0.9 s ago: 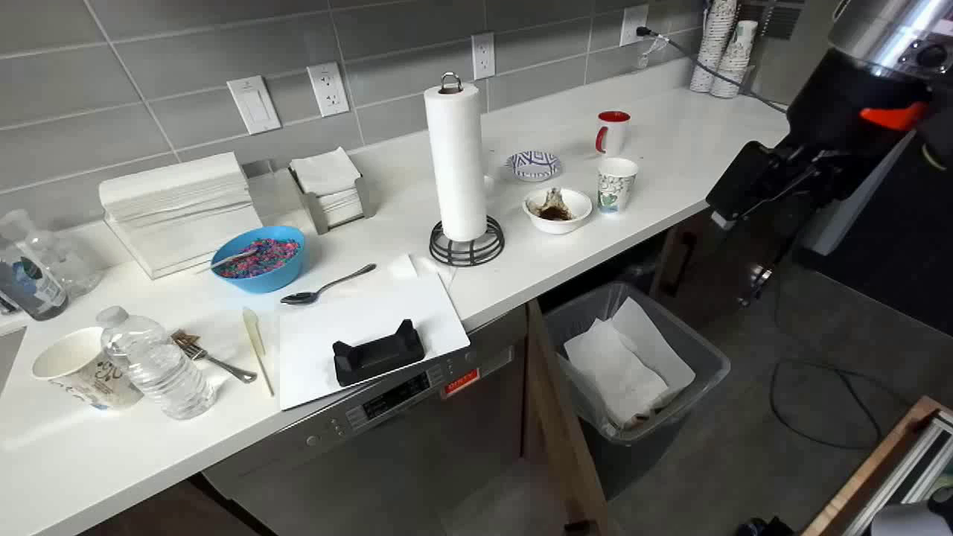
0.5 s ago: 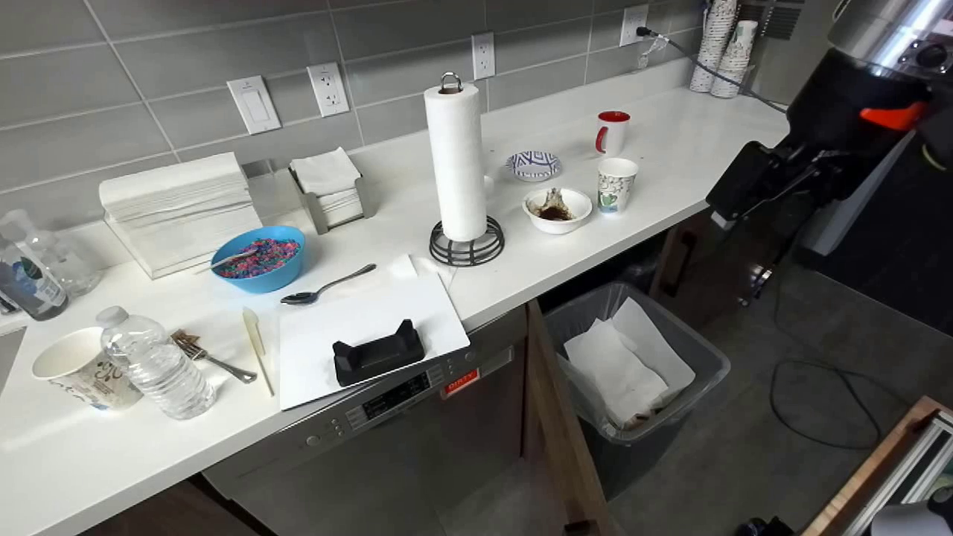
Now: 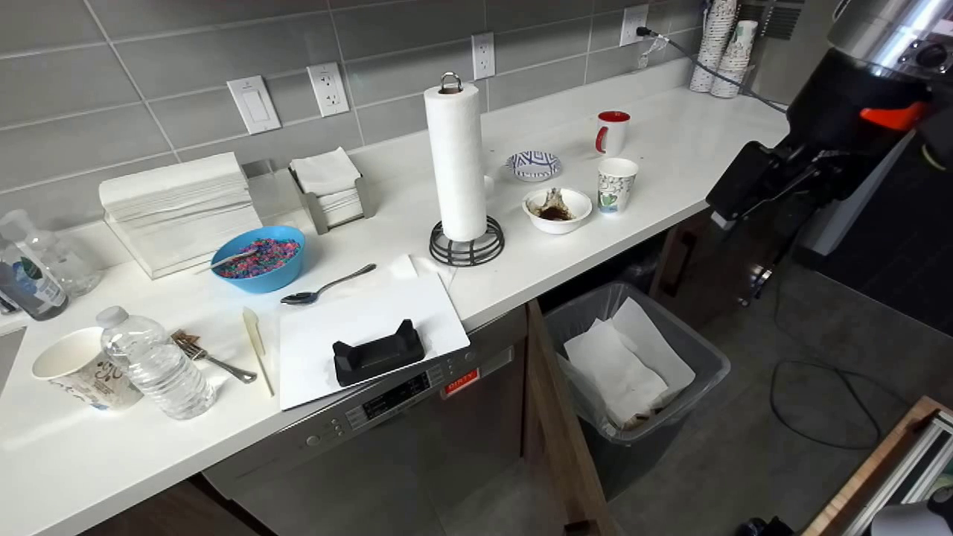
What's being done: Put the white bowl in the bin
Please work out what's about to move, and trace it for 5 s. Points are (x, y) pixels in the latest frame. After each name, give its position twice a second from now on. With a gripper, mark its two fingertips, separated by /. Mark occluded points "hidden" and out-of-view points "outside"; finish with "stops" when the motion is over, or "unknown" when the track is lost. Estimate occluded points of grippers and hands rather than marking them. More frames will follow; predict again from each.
gripper: (781, 227)/(719, 240) (760, 189)/(695, 187) (714, 166)/(658, 152) (663, 181)/(613, 170) (639, 202)/(592, 194) (643, 205)/(596, 197) (631, 212)/(588, 205) (613, 216)/(572, 210) (599, 218)/(573, 214) (590, 217)/(584, 216) (599, 216)/(574, 213)

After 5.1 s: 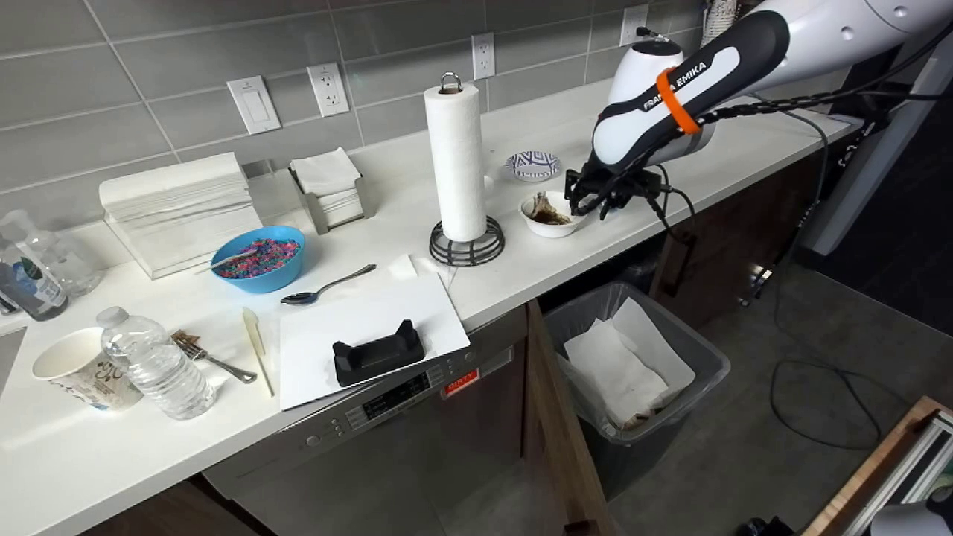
white bowl with food scraps: (552, 213) (547, 214) (542, 216) (556, 238) (600, 281) (627, 291) (639, 304) (608, 408) stops
gripper: (600, 217)/(573, 213) (584, 216)/(578, 215) (576, 209)/(572, 209) (582, 230)/(578, 230) (629, 266)/(625, 266) (678, 294)/(673, 294) (679, 286)/(672, 283) (687, 284)/(655, 271) (703, 294)/(657, 285) (720, 267)/(672, 280) (702, 215)/(663, 241)

